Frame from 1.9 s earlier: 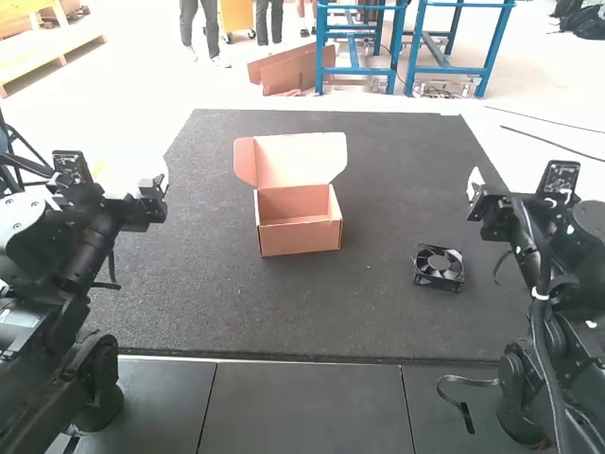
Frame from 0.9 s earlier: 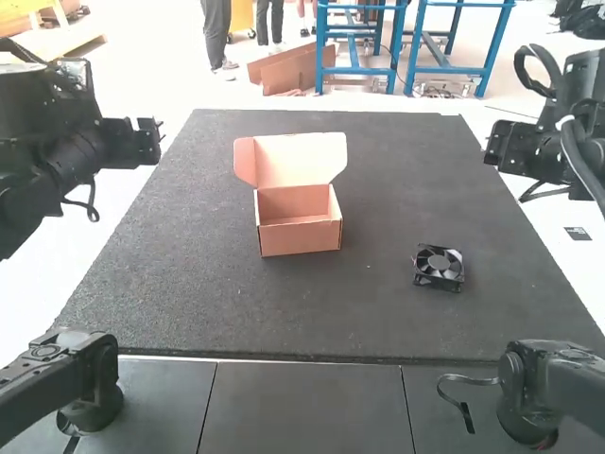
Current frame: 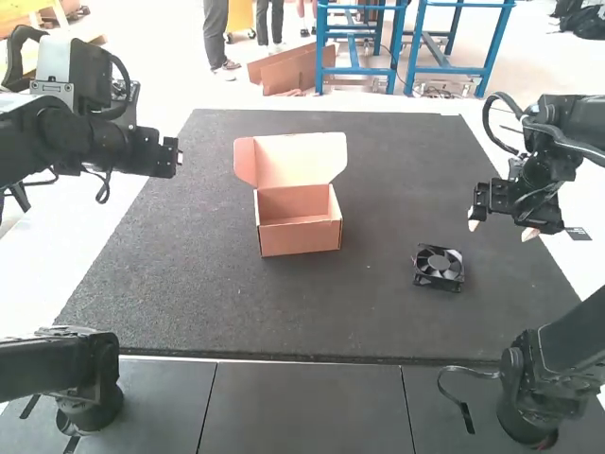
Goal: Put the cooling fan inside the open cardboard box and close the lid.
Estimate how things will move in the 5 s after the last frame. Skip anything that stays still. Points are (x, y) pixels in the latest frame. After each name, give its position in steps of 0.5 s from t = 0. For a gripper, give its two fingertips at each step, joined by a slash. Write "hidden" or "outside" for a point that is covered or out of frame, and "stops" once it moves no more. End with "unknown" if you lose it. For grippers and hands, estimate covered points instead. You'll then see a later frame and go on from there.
black cooling fan: (439, 268) (439, 268) (439, 268) (439, 268) (439, 268) (447, 271) (408, 251) (358, 225) (307, 199) (298, 195) (299, 196)
robot's right gripper: (474, 226)/(522, 234) (464, 242)/(508, 252) (459, 255)/(502, 266) (458, 264)/(501, 274) (458, 271)/(499, 281) (470, 276)/(470, 276) (481, 222)/(481, 222) (437, 160)/(437, 160) (335, 193)/(335, 193) (310, 193)/(310, 193) (320, 192)/(320, 192)

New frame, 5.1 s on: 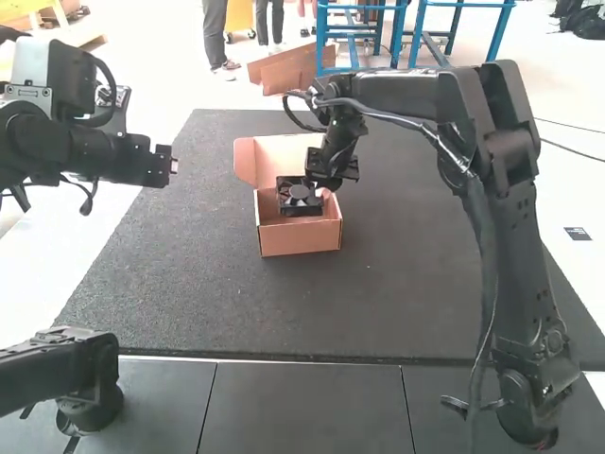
black cooling fan: (300, 196) (299, 211) (297, 221) stops
robot's left gripper: (118, 164)/(173, 167) (120, 165)/(174, 167) (132, 164)/(183, 167) (151, 165)/(198, 167) (170, 153)/(213, 155) (182, 146)/(222, 148) (190, 146)/(229, 145) (207, 149)/(244, 146) (209, 155)/(246, 152) stops
robot's right gripper: (320, 196)/(320, 196) (308, 205)/(322, 207) (297, 154)/(333, 164) (343, 128)/(380, 127) (338, 130)/(373, 128) (326, 133)/(359, 133) (328, 128)/(360, 131) (329, 128)/(358, 132) (335, 143)/(349, 146) (332, 141)/(344, 143) (335, 140)/(344, 141)

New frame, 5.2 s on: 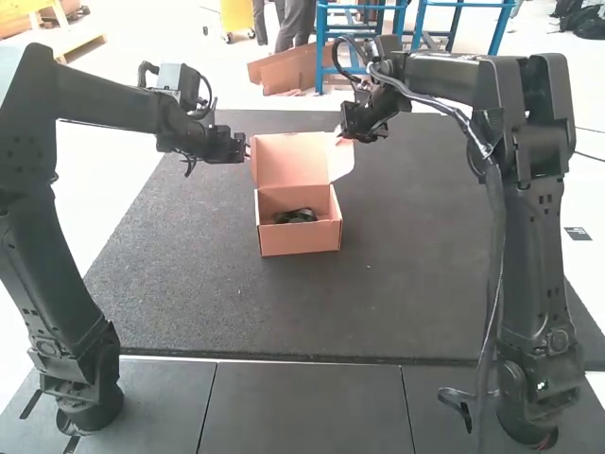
cardboard box with hinged lid: (298, 195) (298, 195) (298, 194) (298, 194) (299, 195) (299, 197) (299, 199) (298, 204) (298, 212) (302, 217) (302, 217)
robot's left gripper: (209, 157)/(246, 154) (209, 157)/(246, 154) (210, 151)/(247, 148) (215, 153)/(252, 150) (215, 151)/(252, 149) (217, 154)/(255, 152) (225, 164)/(263, 163) (219, 169)/(257, 168) (208, 156)/(249, 156) (210, 139)/(251, 140) (241, 145)/(281, 149)
robot's right gripper: (336, 140)/(345, 141) (337, 140)/(342, 141) (331, 140)/(331, 140) (331, 139)/(331, 139) (333, 149)/(333, 149) (329, 159)/(329, 159) (325, 173)/(325, 173) (322, 191)/(322, 191) (330, 214)/(330, 214) (321, 197)/(356, 189) (369, 146)/(409, 145)

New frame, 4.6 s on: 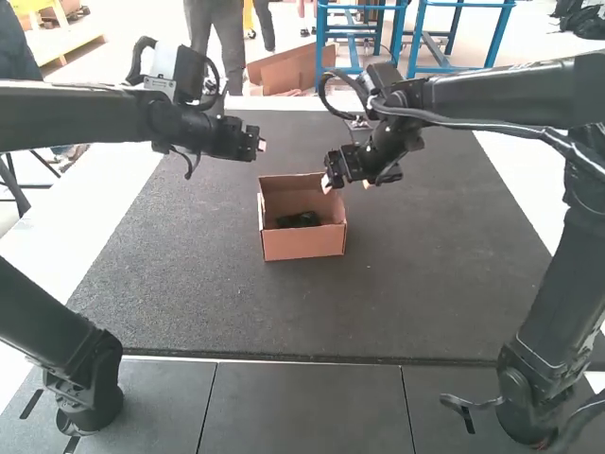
robot's left gripper: (221, 145)/(262, 147) (241, 145)/(281, 149) (245, 170)/(284, 180) (236, 203)/(274, 215) (235, 196)/(273, 210) (217, 46)/(267, 50) (179, 93)/(230, 102) (153, 158)/(203, 167) (149, 186)/(198, 196) (138, 200)/(188, 207) (134, 206)/(184, 210)
robot's right gripper: (329, 187)/(365, 181) (375, 136)/(415, 136) (395, 132)/(437, 135) (403, 134)/(446, 138) (412, 135)/(454, 140) (410, 115)/(453, 117) (427, 127)/(475, 122) (442, 155)/(492, 149) (446, 191)/(495, 185) (447, 206)/(497, 198) (453, 209)/(504, 204)

